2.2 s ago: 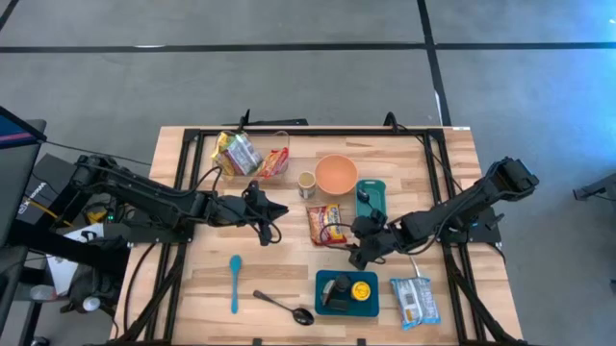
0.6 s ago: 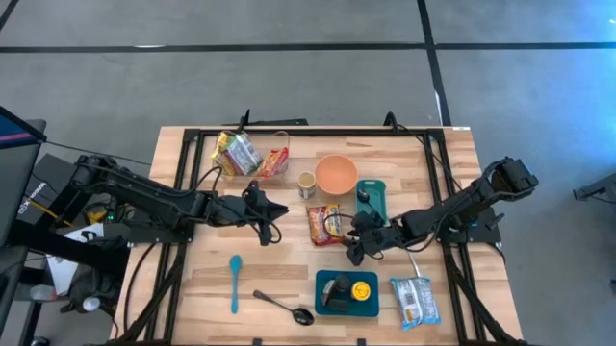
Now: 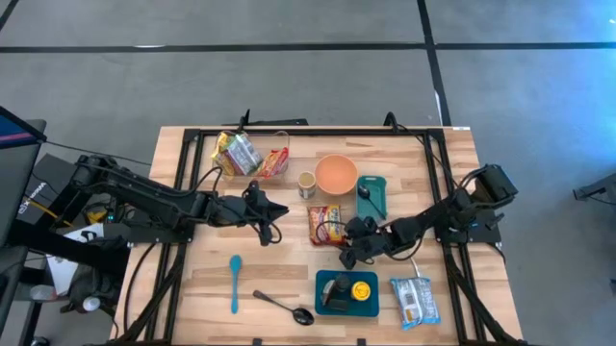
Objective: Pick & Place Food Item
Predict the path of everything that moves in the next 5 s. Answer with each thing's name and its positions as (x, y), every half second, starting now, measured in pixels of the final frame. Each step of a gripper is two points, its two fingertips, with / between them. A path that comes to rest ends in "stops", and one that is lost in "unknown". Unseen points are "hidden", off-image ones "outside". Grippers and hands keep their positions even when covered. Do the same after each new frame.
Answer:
robot's left gripper: (288, 208)/(289, 210) (288, 208)/(289, 210) (288, 208)/(289, 210) (289, 208)/(289, 210) (289, 208)/(289, 210) (289, 207)/(289, 209) (289, 207)/(289, 209) (295, 209)/(296, 211) (301, 218)/(302, 221) (301, 214)/(302, 227) (301, 213)/(302, 228)
robot's right gripper: (337, 246)/(343, 238) (336, 240)/(342, 233) (336, 239)/(340, 235) (337, 235)/(339, 233) (338, 234)/(338, 234) (333, 232)/(333, 232) (334, 225)/(334, 225) (329, 215)/(329, 215) stops

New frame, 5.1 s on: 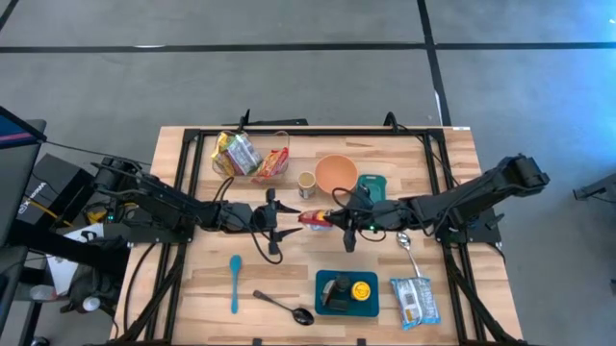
red snack bag: (317, 219) (313, 221) (313, 221) (313, 221) (313, 221) (314, 221) (314, 220) (316, 216) (307, 190) (299, 164) (291, 138)
robot's left gripper: (301, 213)/(302, 228) (302, 215)/(302, 229) (302, 217)/(302, 228) (302, 219)/(302, 225) (302, 222)/(302, 222) (302, 222)/(302, 222) (302, 222)/(302, 222) (301, 216)/(301, 216) (302, 207)/(302, 207) (300, 180)/(300, 180) (279, 145)/(280, 146)
robot's right gripper: (324, 217)/(324, 217) (319, 218)/(319, 218) (319, 218)/(319, 218) (319, 218)/(319, 218) (319, 219)/(319, 219) (319, 221)/(320, 216) (320, 223)/(321, 218) (329, 226)/(330, 221) (334, 229)/(335, 223) stops

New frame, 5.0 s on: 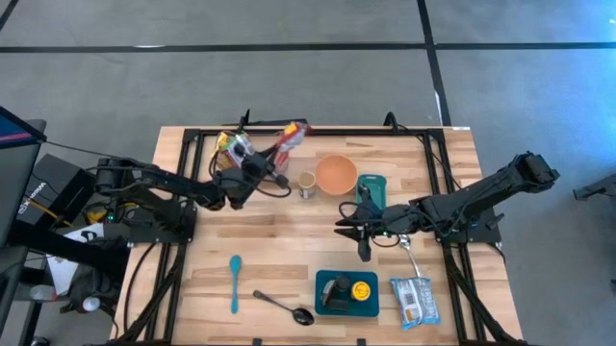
red snack bag: (291, 138) (274, 132) (271, 138) (268, 147) stops
robot's left gripper: (279, 145)/(280, 146) (265, 138)/(265, 138) (260, 144)/(260, 144) (258, 151)/(258, 151) (260, 156)/(260, 156) (260, 156)/(264, 158) (258, 150)/(269, 156) (262, 152)/(272, 160) (282, 190)/(285, 202) (283, 216)/(283, 230) (283, 216)/(283, 231)
robot's right gripper: (334, 231)/(335, 225) (335, 231)/(335, 225) (335, 231)/(336, 225) (335, 231)/(336, 225) (335, 231)/(336, 225) (335, 231)/(336, 225) (335, 231)/(336, 225) (335, 231)/(336, 225) (338, 232)/(339, 226) (348, 236)/(350, 232) (376, 244)/(380, 241)

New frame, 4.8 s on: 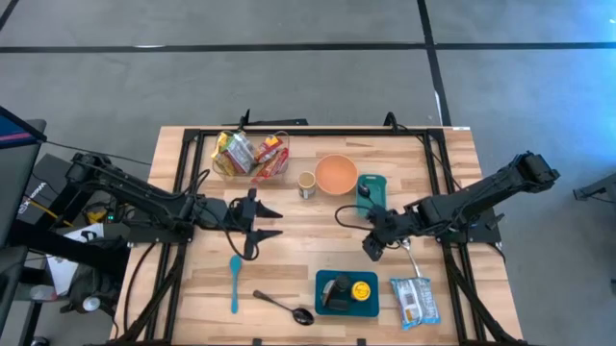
silver spoon: (410, 255) (410, 255) (410, 255) (410, 255) (410, 255) (410, 255) (410, 255) (409, 255) (406, 253) (399, 243) (398, 223)
robot's right gripper: (362, 242)/(365, 239) (397, 241)/(402, 238) (404, 246)/(409, 243) (406, 249)/(411, 247) (405, 250)/(410, 248) (405, 251)/(410, 248) (406, 251)/(409, 249) (408, 250)/(408, 250) (407, 247)/(408, 247) (397, 240)/(397, 240) (393, 217)/(393, 217)

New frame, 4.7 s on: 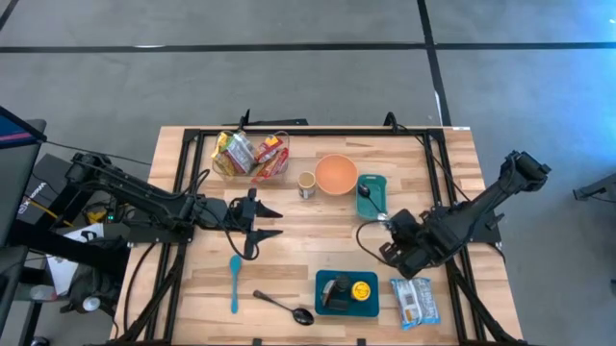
silver spoon: (396, 236) (399, 214) (400, 197) (390, 197) (379, 196) (374, 196) (374, 197) (372, 199) stops
robot's right gripper: (393, 233)/(393, 233) (395, 208)/(395, 208) (398, 192)/(399, 192) (382, 190)/(382, 189) (375, 192)/(375, 192) (372, 195)/(373, 195) (370, 193)/(371, 193) (368, 194)/(370, 194) (367, 194)/(371, 194) (367, 190)/(370, 189) (369, 184)/(372, 182)

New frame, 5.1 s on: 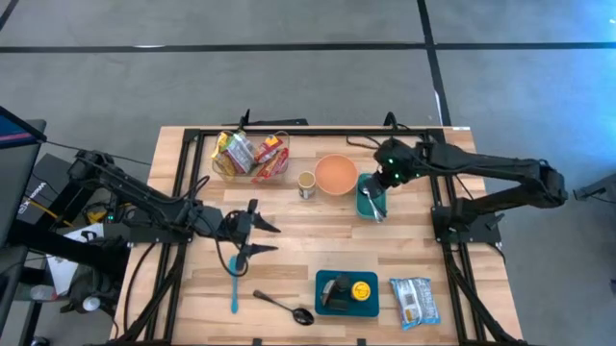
robot's left gripper: (281, 232)/(278, 247) (285, 245)/(281, 261) (289, 265)/(283, 279) (295, 280)/(291, 291) (296, 297)/(292, 307) (294, 305)/(290, 315) stops
robot's right gripper: (370, 183)/(373, 181) (362, 191)/(364, 188) (361, 205)/(363, 201) stops

